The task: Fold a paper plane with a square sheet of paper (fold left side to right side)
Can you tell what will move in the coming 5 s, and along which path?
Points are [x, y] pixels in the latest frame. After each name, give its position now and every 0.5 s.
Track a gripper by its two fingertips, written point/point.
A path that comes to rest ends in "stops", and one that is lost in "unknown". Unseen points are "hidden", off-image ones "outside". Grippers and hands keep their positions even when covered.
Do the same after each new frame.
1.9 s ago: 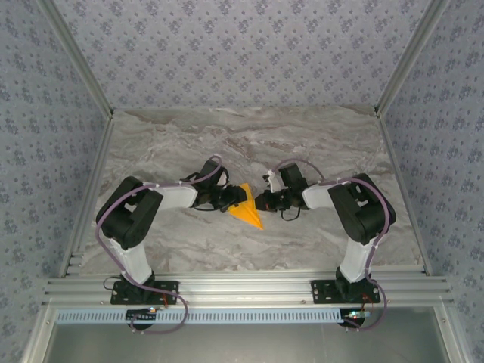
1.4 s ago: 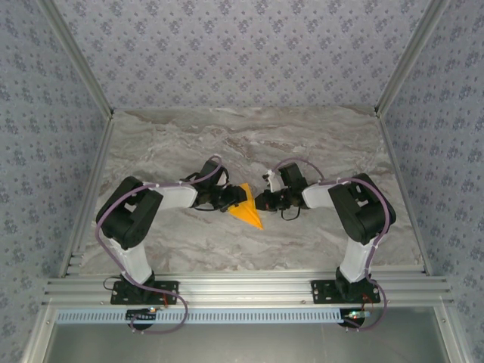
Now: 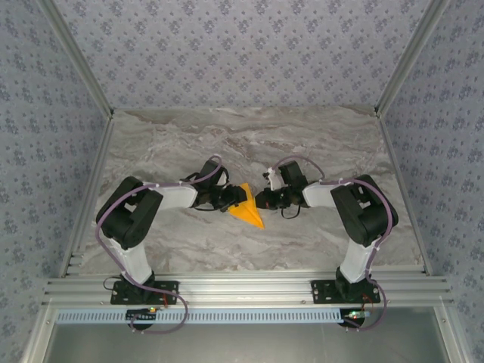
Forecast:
robot's left gripper: [238, 205]/[246, 201] [238, 205]/[246, 200] [236, 205]/[245, 200] [242, 194]/[246, 192] [244, 197]/[248, 195] stops
robot's right gripper: [254, 204]/[254, 204] [253, 205]/[254, 205] [254, 206]/[254, 206] [254, 206]/[254, 206] [253, 206]/[254, 206] [252, 206]/[255, 206] [249, 208]/[252, 208] [249, 218]/[253, 218] [250, 222]/[254, 222] [251, 224]/[254, 224] [252, 226]/[255, 226]

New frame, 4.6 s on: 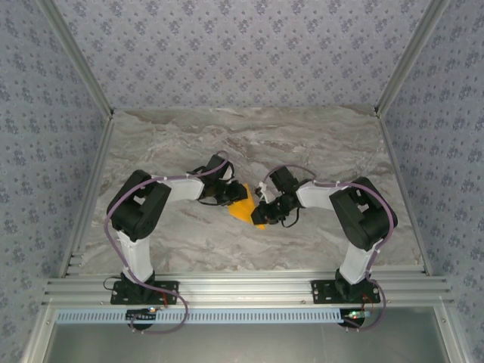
robot's left gripper: [242, 200]/[246, 198] [242, 200]/[246, 198] [242, 200]/[246, 199] [242, 200]/[246, 199] [242, 200]/[246, 199] [241, 201]/[245, 199] [252, 211]/[255, 210] [254, 215]/[257, 214] [253, 214]/[254, 214] [240, 202]/[241, 202] [224, 189]/[226, 189]
robot's right gripper: [251, 224]/[254, 224] [253, 227]/[256, 227] [256, 230]/[257, 230] [259, 229]/[260, 229] [259, 224]/[260, 224] [261, 225]/[261, 225] stops

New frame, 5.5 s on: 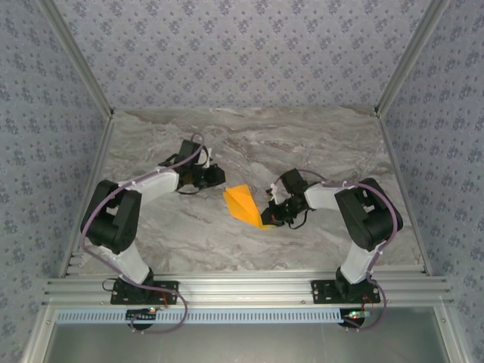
orange folded paper: [244, 205] [244, 205] [244, 205] [244, 204] [244, 204] [244, 204] [244, 204] [244, 203] [244, 203] [244, 203] [244, 173]
robot's left gripper: [223, 180]/[225, 180] [246, 203]/[248, 203] [245, 202]/[247, 201] [244, 200]/[246, 200] [244, 200]/[246, 199] [244, 200]/[246, 200] [244, 200]/[246, 200] [235, 188]/[244, 186] [231, 201]/[240, 197] [241, 193]/[243, 192] [240, 162]/[240, 162]
robot's right gripper: [262, 226]/[262, 226] [261, 226]/[261, 226] [263, 228]/[264, 228] [271, 236]/[271, 236] [257, 218]/[257, 218] [253, 215]/[253, 215] [263, 226]/[263, 226] [260, 207]/[265, 207] [258, 197]/[268, 197] [264, 194]/[279, 197] [264, 184]/[270, 189]

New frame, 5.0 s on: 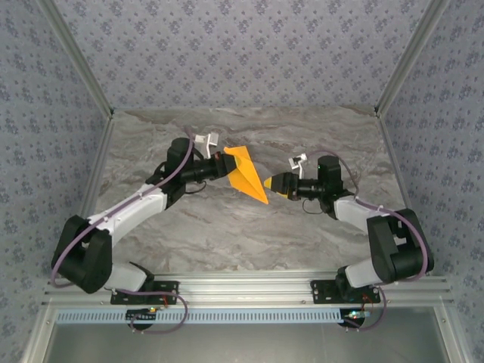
orange folded paper: [244, 173] [244, 173] [243, 172] [245, 177] [254, 189] [258, 195] [257, 196] [256, 195] [254, 194] [252, 194] [251, 201]
robot's left gripper: [240, 162]/[240, 162] [241, 160]/[241, 160] [228, 167]/[237, 164] [182, 174]/[199, 171] [168, 180]/[187, 175] [183, 190]/[201, 182] [218, 194]/[232, 187] [241, 192]/[250, 186] [250, 191]/[252, 190] [243, 186]/[243, 186] [243, 194]/[243, 194]
robot's right gripper: [264, 184]/[270, 189] [248, 189]/[250, 190] [251, 189]/[251, 189] [262, 189]/[263, 189] [269, 197]/[270, 195] [259, 221]/[270, 206] [263, 204]/[286, 196] [273, 193]/[290, 194] [280, 189]/[292, 194] [266, 193]/[271, 193] [256, 190]/[257, 189]

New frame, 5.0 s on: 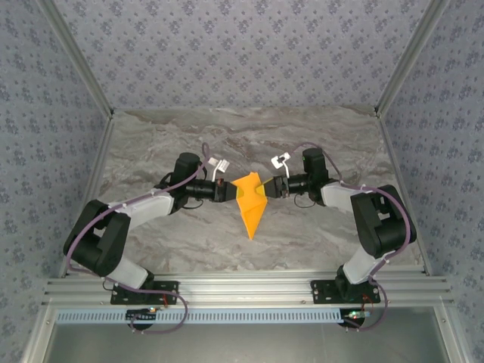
orange folded paper: [251, 201] [252, 204] [255, 203] [258, 201] [259, 200] stops
robot's left gripper: [243, 194]/[243, 194] [239, 198]/[243, 197] [225, 191]/[237, 195] [244, 214]/[258, 223] [248, 212]/[263, 220] [251, 212]/[262, 218] [253, 212]/[262, 217] [256, 215]/[261, 218] [258, 216]/[260, 217] [260, 212]/[262, 213] [262, 209]/[263, 209]
robot's right gripper: [256, 190]/[257, 189] [259, 194]/[259, 194] [265, 194]/[265, 194] [266, 190]/[267, 190] [266, 191]/[267, 191] [266, 192]/[266, 192] [266, 193]/[267, 193] [266, 193]/[267, 193] [267, 190]/[272, 193] [284, 182]/[296, 188] [276, 192]/[287, 195]

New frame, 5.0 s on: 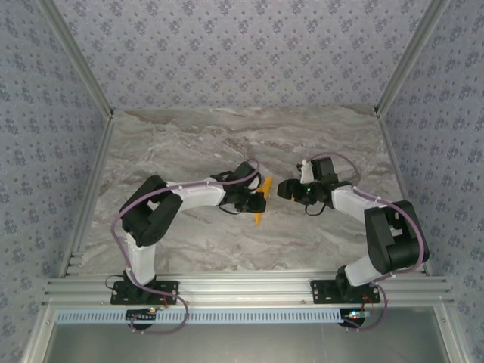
robot's left gripper: [262, 209]/[263, 209] [263, 208]/[264, 208] [264, 206]/[264, 206] [263, 206]/[265, 206] [257, 205]/[261, 203] [252, 193]/[257, 190] [256, 193]/[260, 190] stops
robot's right gripper: [277, 192]/[287, 195] [267, 192]/[275, 195] [262, 192]/[269, 195] [262, 192]/[269, 195] [262, 192]/[269, 195] [262, 192]/[269, 195] [262, 192]/[268, 195] [262, 192]/[269, 195] [262, 173]/[274, 181] [257, 174]/[270, 183] [255, 174]/[269, 183]

